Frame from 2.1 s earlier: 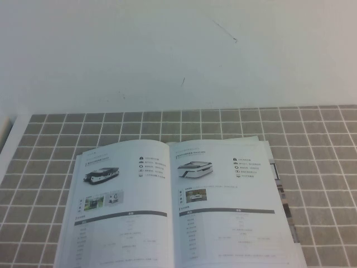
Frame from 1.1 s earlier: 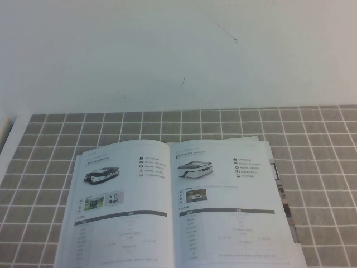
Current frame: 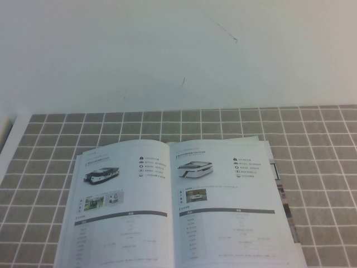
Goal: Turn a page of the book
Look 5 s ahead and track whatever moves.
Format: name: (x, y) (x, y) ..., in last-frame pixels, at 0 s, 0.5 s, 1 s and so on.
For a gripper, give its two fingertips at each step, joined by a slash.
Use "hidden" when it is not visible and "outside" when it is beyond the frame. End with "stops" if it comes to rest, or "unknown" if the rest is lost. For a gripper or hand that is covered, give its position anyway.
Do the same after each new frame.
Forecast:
robot's left gripper: outside outside outside outside (27, 210)/(27, 210) (126, 194)/(126, 194) (129, 223)/(129, 223) (130, 223)/(130, 223) (130, 224)/(130, 224) (131, 223)/(131, 223) (133, 222)/(133, 222)
robot's right gripper: outside outside outside outside outside (292, 172)/(292, 172) (265, 188)/(270, 184) (252, 200)/(269, 197) (254, 205)/(273, 204) (257, 210)/(276, 210) (247, 208)/(264, 210)

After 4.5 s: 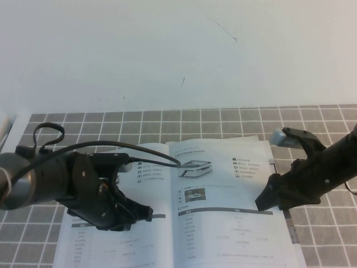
printed book page: (229, 204) (229, 205) (229, 206) (229, 206) (228, 204) (227, 202) (226, 199) (224, 193) (227, 201) (228, 203) (227, 199)
robot's left gripper: (131, 223)/(131, 223) (133, 222)/(133, 222) (141, 222)/(141, 222) (144, 220)/(144, 220) (152, 202)/(152, 202) (151, 212)/(151, 212) (154, 214)/(154, 214) stops
robot's right gripper: (257, 210)/(276, 210) (247, 208)/(264, 210) (250, 199)/(265, 198) (266, 216)/(283, 215) (266, 215)/(283, 214) (259, 208)/(275, 208) (251, 202)/(266, 204) (252, 189)/(268, 190) (263, 197)/(280, 198) (258, 200)/(276, 201) (254, 203)/(271, 204)

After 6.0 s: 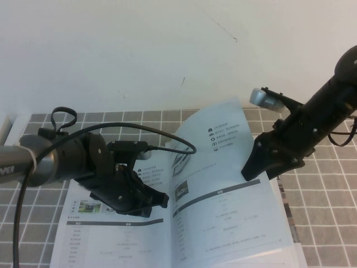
printed book page: (224, 186) (208, 179) (208, 179) (216, 185) (206, 182) (195, 179) (187, 174) (184, 173) (179, 173) (163, 175) (153, 179)
book page with rover picture: hidden hidden (206, 178) hidden hidden hidden hidden hidden hidden (193, 175) (201, 179)
robot's left gripper: (155, 216)/(155, 216) (155, 216)/(155, 216) (155, 215)/(155, 215) (155, 215)/(155, 215) (160, 202)/(160, 202) (153, 200)/(153, 200) (244, 235)/(244, 235) (252, 234)/(252, 234) (242, 226)/(242, 226) (217, 222)/(217, 222) (209, 222)/(209, 222)
robot's right gripper: (245, 178)/(260, 179) (220, 160)/(233, 165) (216, 148)/(229, 153) (212, 155)/(225, 160) (199, 143)/(211, 150) (183, 160)/(194, 163) (180, 157)/(191, 160) (180, 156)/(191, 159) (180, 156)/(190, 159) (179, 156)/(190, 159) (194, 112)/(206, 112)

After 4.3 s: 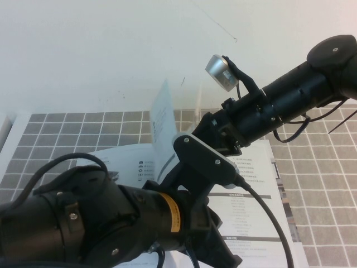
printed book page: (168, 174) (156, 177) (148, 181) (139, 185) (122, 195) (120, 200) (119, 204) (117, 208) stops
book page with rover picture: (191, 174) (196, 176) (208, 184) (232, 200) (230, 205) stops
robot's left gripper: (220, 225)/(220, 225) (215, 222)/(215, 222) (203, 220)/(203, 220) (184, 222)/(184, 222) (149, 226)/(149, 226) (131, 230)/(131, 230) (130, 236)/(130, 236) (107, 193)/(107, 193) (46, 201)/(46, 201) (62, 260)/(62, 260) (72, 254)/(72, 254)
robot's right gripper: (180, 156)/(190, 159) (185, 140)/(196, 142) (223, 133)/(237, 130) (226, 150)/(235, 147) (206, 208)/(206, 207) (223, 213)/(223, 213) (222, 220)/(222, 220) (245, 145)/(245, 145) (349, 106)/(349, 106) outside outside

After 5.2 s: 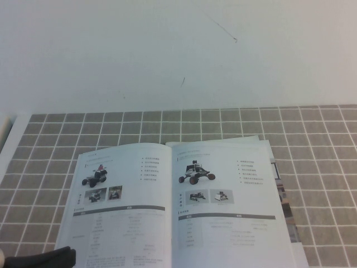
robot's left gripper: (72, 254)/(72, 254) (66, 250)/(66, 250) outside outside outside outside outside outside outside stops

